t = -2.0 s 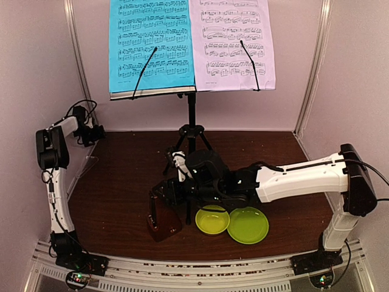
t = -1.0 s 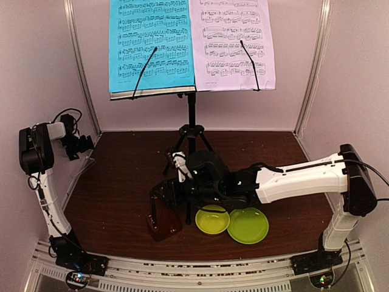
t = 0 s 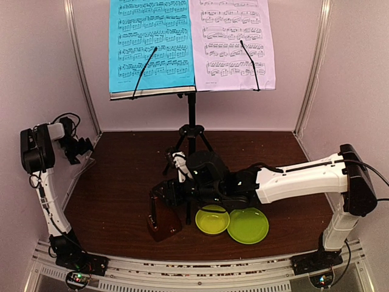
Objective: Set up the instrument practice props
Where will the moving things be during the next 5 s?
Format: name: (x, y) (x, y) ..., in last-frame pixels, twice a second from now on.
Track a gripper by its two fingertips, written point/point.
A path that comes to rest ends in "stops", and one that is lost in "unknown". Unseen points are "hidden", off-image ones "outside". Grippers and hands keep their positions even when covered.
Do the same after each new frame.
robot's left gripper: (80, 163)/(94, 152) (85, 165)/(98, 153) (102, 161)/(117, 152) (79, 160)/(93, 148) (80, 169)/(94, 157) (80, 167)/(94, 156) (80, 165)/(95, 154) (85, 168)/(98, 156) (89, 159)/(102, 147) (87, 159)/(102, 148) (92, 150)/(107, 145)

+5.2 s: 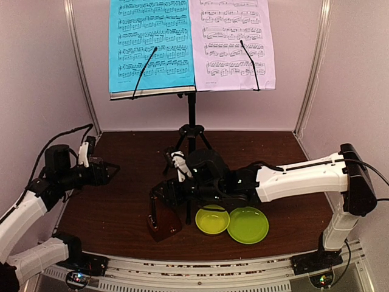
brown wooden metronome: (162, 218) (162, 218) (162, 218) (160, 216) (156, 207) (159, 207) (161, 207) (163, 208) stops
robot's left gripper: (107, 167)/(119, 167) (121, 184)/(133, 183) (131, 190)/(140, 189) (132, 195)/(141, 195) (136, 201)/(143, 201) (138, 209)/(146, 208) (142, 210)/(149, 209) stops
robot's right gripper: (153, 192)/(166, 186) (151, 184)/(169, 175) (173, 215)/(181, 209) (170, 217)/(175, 213) (168, 202)/(174, 199) (167, 202)/(181, 193) (154, 205)/(171, 193) (155, 199)/(170, 191) (160, 194)/(170, 189) (164, 197)/(173, 192) (159, 195)/(172, 189)

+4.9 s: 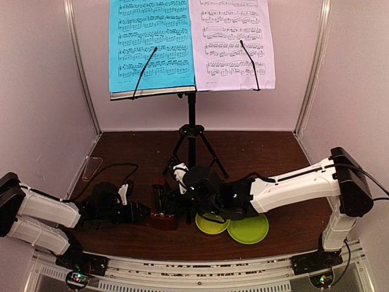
robot's left gripper: (144, 212)/(151, 211) (144, 212)/(151, 211) (145, 211)/(152, 210) (144, 211)/(152, 211) (141, 209)/(150, 209) (139, 207)/(149, 207) (138, 205)/(149, 205) (120, 188)/(132, 185) (106, 177)/(119, 173) (98, 144)/(116, 139) (88, 145)/(108, 141)
robot's right gripper: (161, 197)/(174, 191) (158, 189)/(168, 185) (164, 192)/(171, 189) (166, 195)/(176, 190) (153, 191)/(173, 182) (156, 193)/(177, 183) (178, 196)/(197, 187) (194, 201)/(213, 193) (202, 189)/(227, 181) (235, 148)/(256, 147) (276, 136)/(293, 141)

